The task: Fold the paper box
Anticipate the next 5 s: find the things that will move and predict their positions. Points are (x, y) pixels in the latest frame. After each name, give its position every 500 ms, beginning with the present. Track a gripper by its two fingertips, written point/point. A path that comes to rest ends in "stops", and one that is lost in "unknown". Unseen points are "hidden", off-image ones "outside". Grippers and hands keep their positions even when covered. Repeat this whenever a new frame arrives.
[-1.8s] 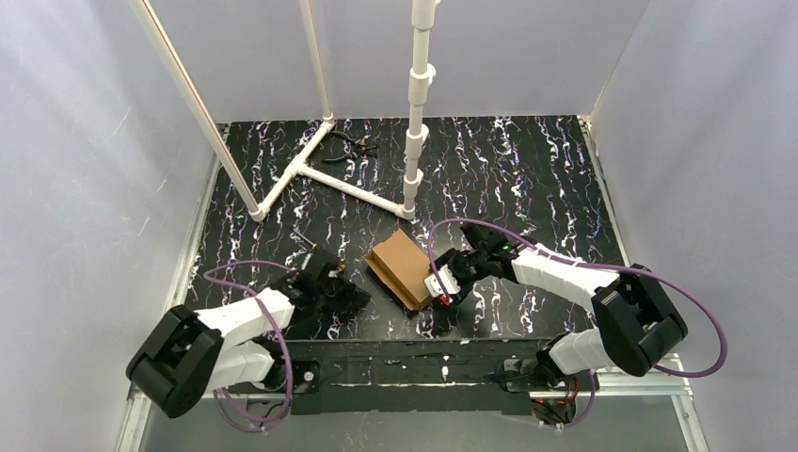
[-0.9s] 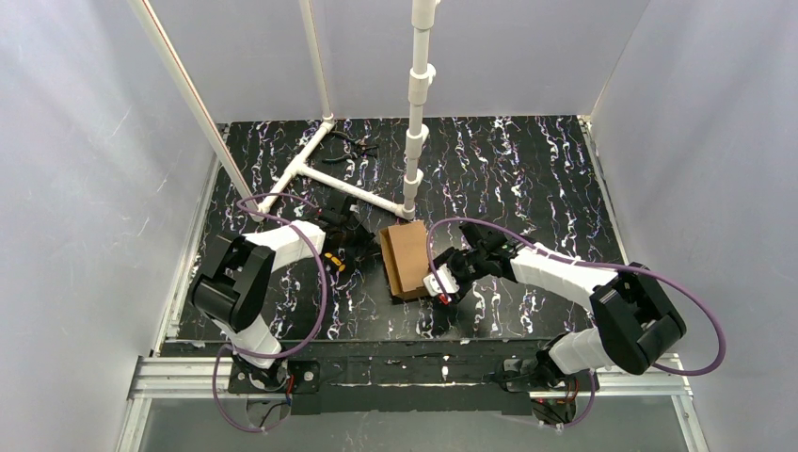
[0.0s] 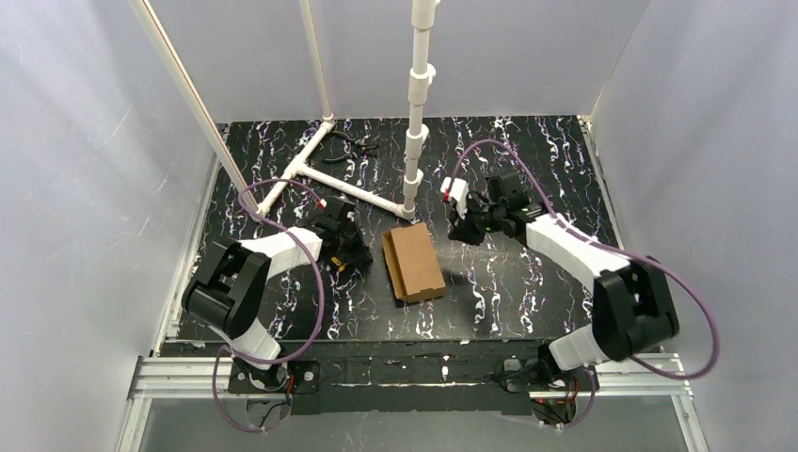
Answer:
brown cardboard box: (413, 262) (417, 262) (422, 262) (427, 261) (433, 261) (429, 260) (431, 258) (429, 257) (427, 256) stops
robot's left gripper: (369, 256)/(370, 256) (390, 240)/(391, 239) (378, 241)/(380, 240) (388, 301)/(389, 300) (423, 292)/(425, 291) (403, 304)/(405, 303) (438, 296)/(439, 295) (406, 301)/(408, 299) (380, 267)/(382, 266) (398, 250)/(399, 249) (388, 243)/(390, 242)
robot's right gripper: (448, 236)/(448, 235) (429, 240)/(429, 240) (448, 229)/(449, 229) (464, 250)/(464, 250) (451, 266)/(451, 266) (464, 252)/(464, 252) (458, 260)/(458, 260) (468, 255)/(468, 255) (448, 228)/(448, 228) (443, 238)/(443, 238) (450, 244)/(450, 244)

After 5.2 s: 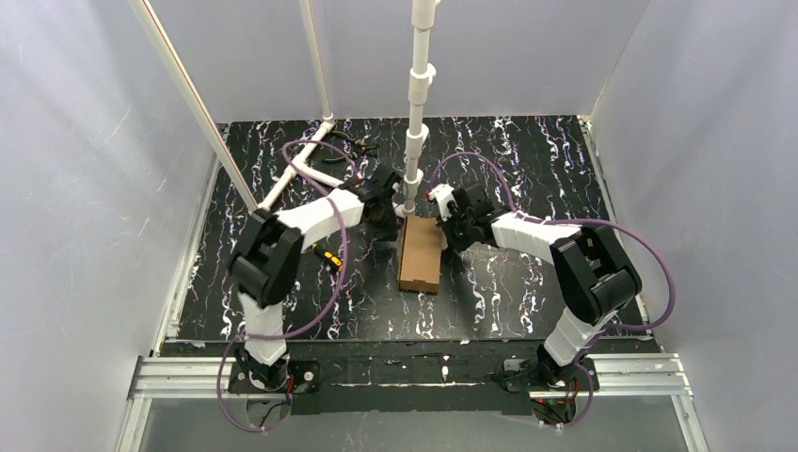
brown cardboard box: (420, 253) (426, 255) (432, 257) (433, 257) (428, 259) (430, 258) (433, 257) stops
robot's left gripper: (392, 239)/(394, 238) (388, 236)/(391, 236) (401, 245)/(405, 244) (387, 230)/(389, 230) (405, 230)/(406, 230) (384, 242)/(394, 240) (399, 275)/(401, 275) (407, 265)/(410, 265) (414, 250)/(416, 250) (387, 258)/(407, 251) (402, 265)/(424, 253)
robot's right gripper: (450, 243)/(450, 243) (453, 231)/(453, 231) (450, 234)/(454, 231) (465, 217)/(475, 209) (446, 234)/(447, 234) (478, 234)/(489, 221) (465, 257)/(467, 255) (463, 258)/(465, 255) (455, 241)/(456, 239) (482, 238)/(490, 231) (474, 236)/(481, 232)

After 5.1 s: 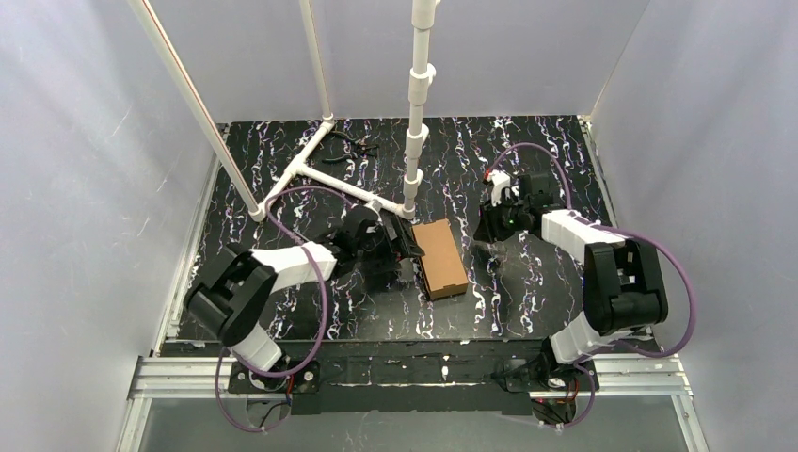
brown cardboard box: (439, 258) (439, 260) (439, 261) (439, 262) (434, 266) (422, 275) (419, 277) (424, 270) (432, 263) stops
robot's left gripper: (402, 265)/(424, 253) (418, 262)/(431, 255) (419, 262)/(425, 260) (423, 260)/(429, 259) (433, 251)/(440, 249) (443, 241)/(450, 239) (372, 235)/(392, 233) (367, 295)/(380, 292) (385, 283)/(397, 282) (374, 256)/(397, 252) (325, 190)/(356, 183)
robot's right gripper: (474, 236)/(481, 232) (462, 247)/(463, 247) (449, 252)/(450, 252) (444, 252)/(445, 252) (437, 260)/(437, 260) (438, 254)/(440, 253) (464, 230)/(467, 222) (422, 269)/(422, 265) (433, 253)/(435, 249) (477, 240)/(483, 233) (522, 178)/(554, 164)

